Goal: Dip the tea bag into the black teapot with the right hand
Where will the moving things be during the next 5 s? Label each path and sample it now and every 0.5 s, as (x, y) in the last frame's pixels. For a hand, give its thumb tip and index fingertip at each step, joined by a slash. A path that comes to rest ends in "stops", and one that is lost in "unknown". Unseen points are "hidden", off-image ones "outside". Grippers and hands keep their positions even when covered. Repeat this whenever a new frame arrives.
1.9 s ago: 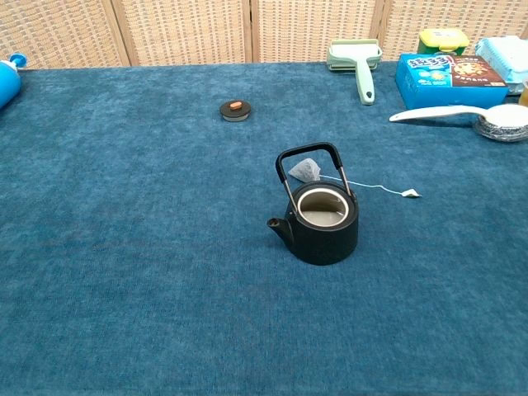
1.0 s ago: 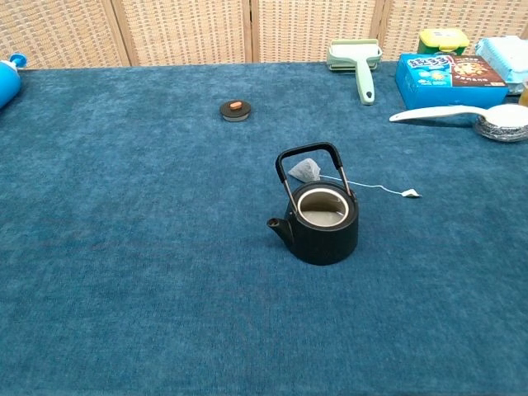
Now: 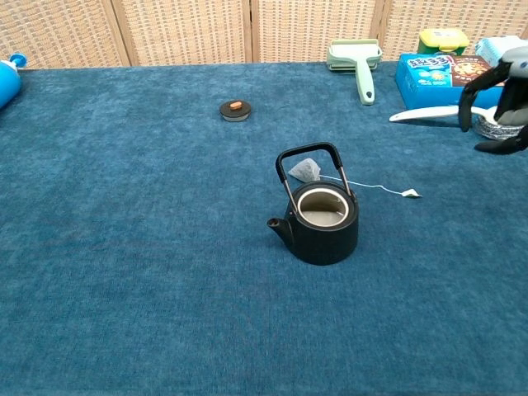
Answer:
right robot hand: (477, 148)/(465, 130) (444, 171)/(433, 154) (419, 188)/(411, 172) (409, 196)/(404, 181) (410, 196)/(406, 185) (412, 197)/(410, 188) (413, 196)/(412, 189) (411, 194)/(412, 188) (410, 191)/(413, 187) (411, 189)/(413, 185) (412, 176)/(414, 171)

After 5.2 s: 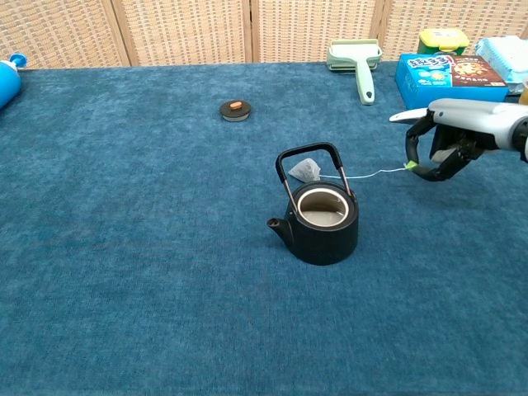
white tea bag with string and tag: (307, 171) (333, 176) (355, 173) (370, 166) (389, 172) (351, 183) (362, 221) (341, 203) (319, 191) (330, 205) (330, 206)
right robot hand: (412, 168)/(414, 163) (425, 123)/(426, 116) (435, 79)/(435, 69) (437, 43)/(436, 28) (422, 27)/(417, 10) (405, 60)/(401, 43) (383, 86)/(378, 71) (374, 74)/(371, 60) (370, 82)/(367, 69) (390, 122)/(386, 111) (438, 173)/(423, 162)

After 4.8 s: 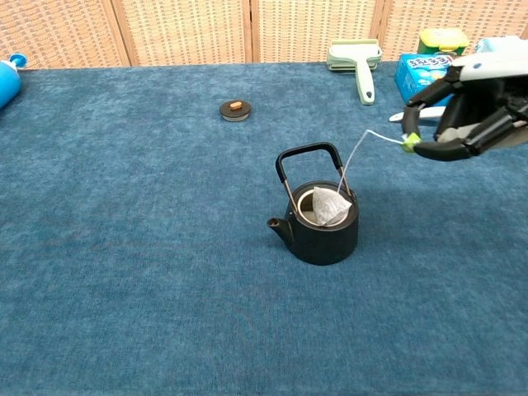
white tea bag with string and tag: (330, 205) (330, 206) (330, 206) (330, 206) (330, 206) (329, 210) (330, 215) stops
right robot hand: (415, 148)/(412, 137) (473, 211)/(439, 199) (459, 211)/(397, 201) (432, 206)/(357, 199) (393, 198)/(325, 196) (382, 205)/(324, 203) (369, 215)/(313, 211) (382, 194)/(320, 185) (433, 141)/(365, 119) (516, 64)/(452, 30) outside

